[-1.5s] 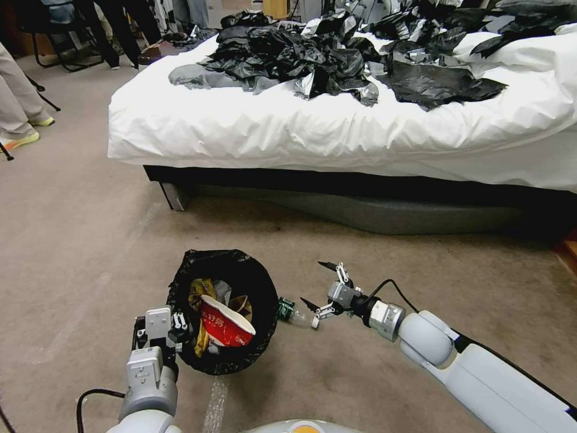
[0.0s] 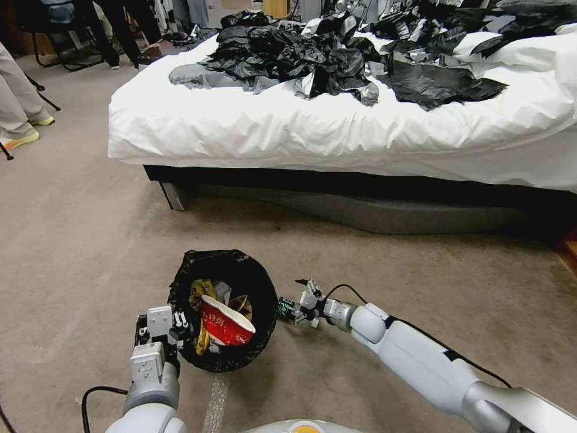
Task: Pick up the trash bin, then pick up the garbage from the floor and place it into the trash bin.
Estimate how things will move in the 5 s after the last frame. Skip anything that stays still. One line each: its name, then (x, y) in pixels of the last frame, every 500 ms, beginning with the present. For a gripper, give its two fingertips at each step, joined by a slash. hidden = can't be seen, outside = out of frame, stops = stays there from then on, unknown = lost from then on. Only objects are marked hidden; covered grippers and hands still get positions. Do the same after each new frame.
plastic bottle with green label: (292, 313) (292, 313) (290, 316) (293, 315) (307, 277) (289, 238) (254, 253) (236, 287) stops
robot's right gripper: (294, 282)/(283, 312) (288, 291)/(277, 317) (286, 309)/(282, 320) (289, 309)/(288, 312) (303, 272)/(301, 275) (297, 220)/(295, 222) (255, 254)/(252, 258) (240, 292)/(238, 295) (244, 280)/(234, 296) (255, 269)/(231, 308) (269, 228)/(236, 271)

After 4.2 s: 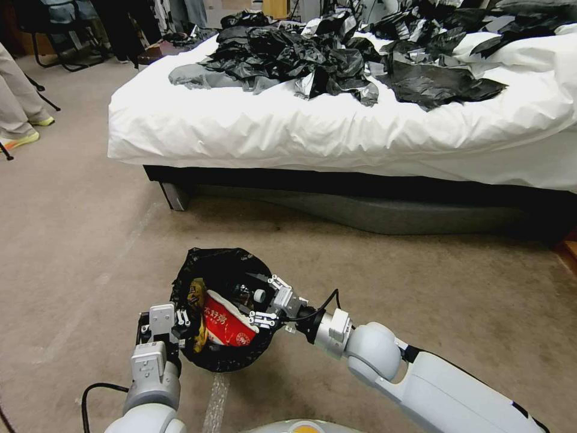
plastic bottle with green label: (235, 291) (235, 290) (234, 291) (233, 292) (233, 292) (231, 291) (231, 290) (232, 290) (233, 288) (233, 284) (231, 280)
robot's right gripper: (248, 276)/(232, 302) (255, 265)/(230, 306) (312, 205)/(272, 241) (358, 232)/(315, 252) stops

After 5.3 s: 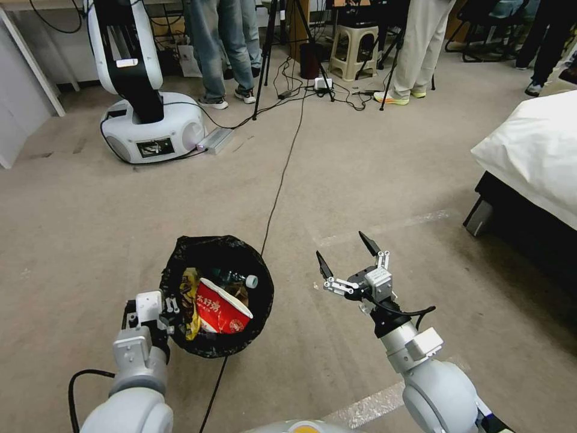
trash bin with black liner: (217, 296) (180, 281) (176, 298) (177, 313) (177, 314) (178, 313) (174, 306) (168, 305) stops
plastic bottle with green label: (229, 278) (197, 265) (191, 283) (191, 297) (192, 296) (197, 298) (195, 293) (185, 284) stops
robot's left gripper: (161, 283)/(162, 283) (129, 277)/(130, 277) (124, 294)/(125, 294) (126, 310)/(127, 309) (132, 315)/(133, 315) (130, 314)/(145, 307) (116, 309)/(154, 292) (111, 304)/(154, 285) (103, 303)/(149, 285) (115, 283)/(169, 277) (114, 302)/(169, 295)
robot's right gripper: (359, 235)/(318, 254) (360, 237)/(319, 256) (359, 238)/(318, 257) (358, 240)/(317, 260) (356, 242)/(316, 262) (354, 246)/(314, 267) (352, 248)/(312, 269) (348, 249)/(308, 272) (348, 247)/(308, 267) (365, 236)/(320, 247) (364, 237)/(320, 248)

